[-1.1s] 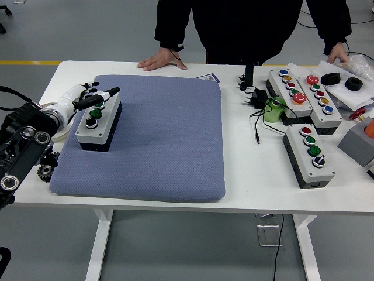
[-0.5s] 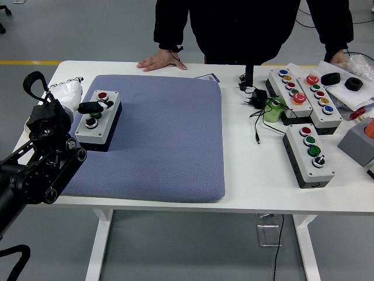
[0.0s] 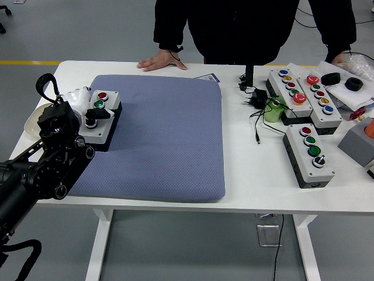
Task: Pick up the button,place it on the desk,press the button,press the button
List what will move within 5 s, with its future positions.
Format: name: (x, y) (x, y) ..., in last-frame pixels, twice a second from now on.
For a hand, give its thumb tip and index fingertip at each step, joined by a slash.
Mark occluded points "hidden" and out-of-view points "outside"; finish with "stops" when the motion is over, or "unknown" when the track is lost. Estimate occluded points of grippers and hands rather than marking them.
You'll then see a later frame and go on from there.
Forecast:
grey push-button box: (99, 121) (98, 121) (97, 121) (95, 120) (105, 111) (127, 108) (146, 132) (148, 144) (144, 148) stops
white five-fingered robot hand: (114, 114)/(90, 89) (120, 121)/(90, 96) (118, 125)/(88, 97) (113, 131)/(87, 100) (117, 122)/(97, 92) (134, 121)/(126, 87) (148, 147)/(161, 112) (150, 157)/(163, 124) (148, 160)/(164, 122) (159, 118)/(162, 63) (157, 124)/(169, 99)

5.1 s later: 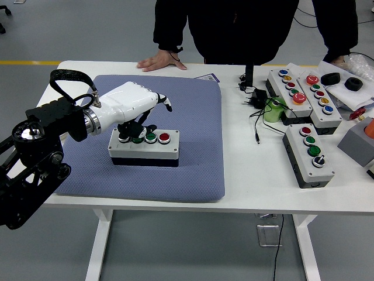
grey push-button box: (144, 148) (144, 148) (144, 148) (143, 148) (139, 147) (139, 147) (140, 148) (140, 148) (139, 147) (139, 147) (135, 136)
white five-fingered robot hand: (156, 127)/(171, 111) (155, 138)/(168, 127) (155, 144)/(168, 135) (152, 146)/(165, 136) (145, 141)/(158, 133) (136, 137)/(149, 129) (132, 144)/(145, 137) (135, 129)/(146, 118) (117, 81)/(114, 64) (68, 44)/(60, 35) (41, 36)/(50, 42)
human hand on the left: (186, 68)/(144, 70) (186, 68)/(144, 70) (186, 68)/(144, 70) (186, 68)/(144, 70) (186, 68)/(144, 70) (186, 68)/(144, 70) (186, 68)/(144, 70) (186, 68)/(144, 70) (183, 67)/(145, 70) (162, 52)/(141, 61) (130, 37)/(128, 50)
human hand on the right: (333, 64)/(343, 67) (333, 64)/(343, 67) (333, 64)/(343, 67) (333, 64)/(343, 67) (333, 64)/(343, 67) (333, 64)/(343, 67) (333, 64)/(343, 67) (333, 64)/(343, 67) (332, 46)/(342, 53) (266, 63)/(272, 83) (147, 114)/(161, 136)

